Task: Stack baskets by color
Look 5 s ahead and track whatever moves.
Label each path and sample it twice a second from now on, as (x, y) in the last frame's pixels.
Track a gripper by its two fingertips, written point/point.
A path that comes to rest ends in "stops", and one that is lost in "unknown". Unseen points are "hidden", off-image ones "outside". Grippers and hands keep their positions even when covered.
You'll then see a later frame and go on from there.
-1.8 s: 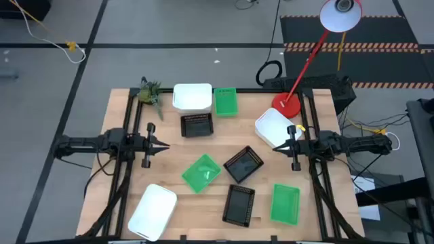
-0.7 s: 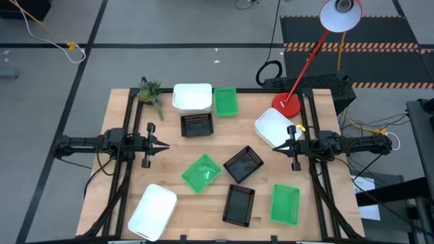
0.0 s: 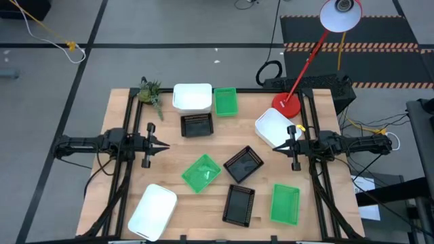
robot's right gripper: (272, 151)/(272, 151) (272, 151)/(272, 151) (272, 151)/(272, 151) (272, 151)/(272, 151) (272, 151)/(272, 151) (272, 151)/(272, 151) (275, 149)/(275, 149) (277, 143)/(277, 143) (273, 139)/(273, 139) (267, 138)/(267, 138) (262, 141)/(262, 141)

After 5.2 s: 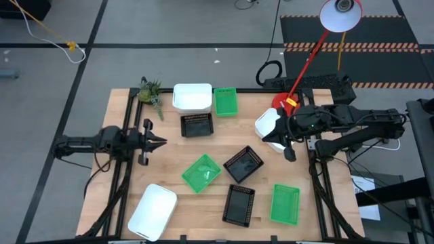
black plastic basket: (243, 164) (243, 164) (243, 164) (243, 164) (243, 164) (243, 164) (243, 164) (242, 161) (235, 151) (234, 140) (233, 138)
robot's left gripper: (166, 141)/(166, 143) (156, 131)/(156, 134) (171, 135)/(171, 137) (191, 139)/(191, 141) (200, 147)/(199, 150) (209, 149)/(209, 151) (210, 149)/(209, 152) (216, 150)/(216, 152) (225, 151)/(224, 159) (232, 148)/(232, 158) (230, 147)/(229, 153)
robot's right gripper: (262, 141)/(262, 141) (262, 141)/(262, 141) (263, 141)/(263, 141) (260, 141)/(260, 141) (257, 155)/(257, 154) (256, 173)/(254, 167) (255, 172)/(254, 167) (252, 169)/(251, 168) (244, 160)/(244, 159) (240, 150)/(241, 150) (240, 149)/(240, 148)

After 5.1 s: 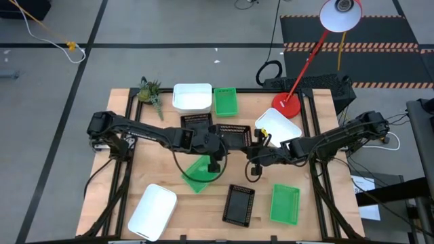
black plastic basket: (233, 138) (233, 137) (233, 139) (225, 131) (208, 122) (197, 121) (196, 122) (196, 123) (196, 123) (194, 123) (193, 123)
robot's left gripper: (229, 146)/(229, 152) (228, 146)/(228, 148) (227, 146)/(227, 147) (219, 140)/(219, 140) (200, 135)/(200, 135) (190, 133)/(190, 133) stops
robot's right gripper: (240, 149)/(240, 148) (240, 149)/(240, 148) (239, 148)/(239, 146) (246, 149)/(248, 140) (252, 150)/(255, 140) (253, 149)/(255, 140) (252, 148)/(255, 138) stops

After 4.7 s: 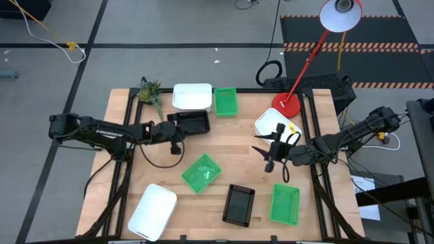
white plastic basket: (278, 129) (278, 129) (278, 129) (278, 129) (278, 129) (278, 129) (278, 129) (278, 129) (278, 129) (270, 130) (262, 124)
robot's right gripper: (252, 145)/(255, 136) (252, 145)/(255, 136) (252, 145)/(255, 136) (252, 145)/(255, 136) (252, 145)/(255, 136) (255, 144)/(258, 135) (267, 148)/(270, 140) (276, 150)/(279, 143) (278, 153)/(279, 148) (274, 150)/(274, 150) (266, 145)/(266, 145)

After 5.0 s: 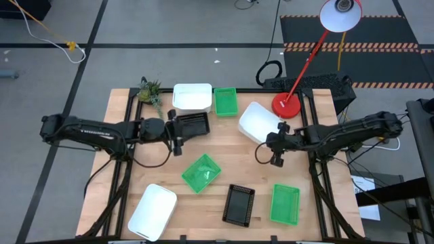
white plastic basket: (262, 124) (250, 125) (244, 123) (241, 124) (238, 126) (236, 125) (234, 124) (220, 107) (207, 98) (199, 93) (194, 89)
robot's left gripper: (194, 125)/(196, 136) (214, 136)/(214, 144) (231, 139)/(229, 150) (238, 140)/(236, 147) (235, 139)/(234, 142) (234, 141)/(234, 141) (233, 140)/(233, 140) (223, 124)/(223, 124) (209, 113)/(209, 114) (204, 108)/(204, 109) (198, 102)/(198, 102)
robot's right gripper: (266, 145)/(266, 145) (256, 146)/(256, 146) (251, 146)/(251, 146) (247, 146)/(247, 146) (247, 148)/(247, 147) (246, 148)/(246, 147) (245, 150)/(246, 141) (256, 152)/(257, 142) (260, 151)/(261, 142) stops

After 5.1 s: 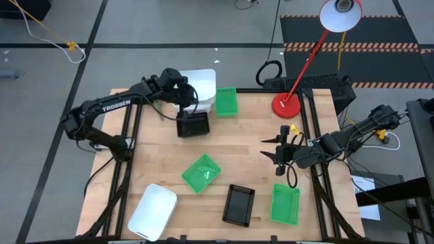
robot's left gripper: (198, 102)/(198, 102) (194, 104)/(194, 104) (194, 104)/(194, 104) (194, 105)/(194, 105) (194, 106)/(194, 107) (193, 103)/(193, 106) (194, 100)/(195, 107) (194, 99)/(195, 107) (194, 104)/(195, 112) (197, 127)/(197, 136) (195, 130)/(195, 139)

